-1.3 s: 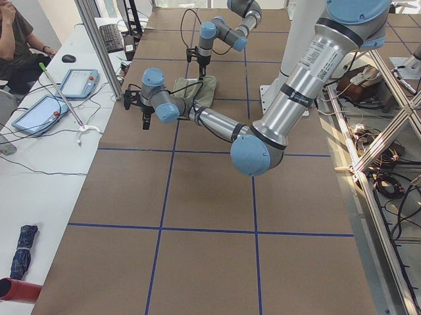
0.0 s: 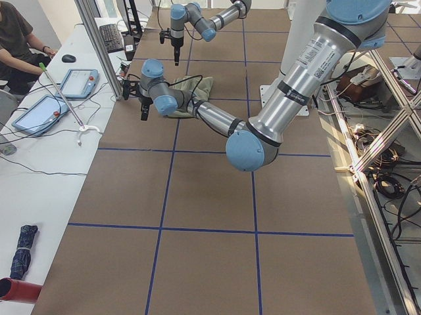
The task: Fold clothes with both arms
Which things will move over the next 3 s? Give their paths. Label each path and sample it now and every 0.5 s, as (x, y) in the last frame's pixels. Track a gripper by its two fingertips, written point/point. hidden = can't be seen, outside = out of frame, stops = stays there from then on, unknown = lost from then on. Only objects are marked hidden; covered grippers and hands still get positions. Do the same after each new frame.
robot's left gripper: (143, 120)/(145, 104) (138, 137)/(147, 123) (113, 182)/(129, 167) (118, 233)/(139, 215) (137, 233)/(151, 212) (169, 225)/(177, 204) (176, 233)/(185, 211)
robot's right gripper: (177, 66)/(178, 57) (181, 35)/(181, 28) (196, 10)/(193, 3) (206, 5)/outside (212, 7)/(212, 2) stops

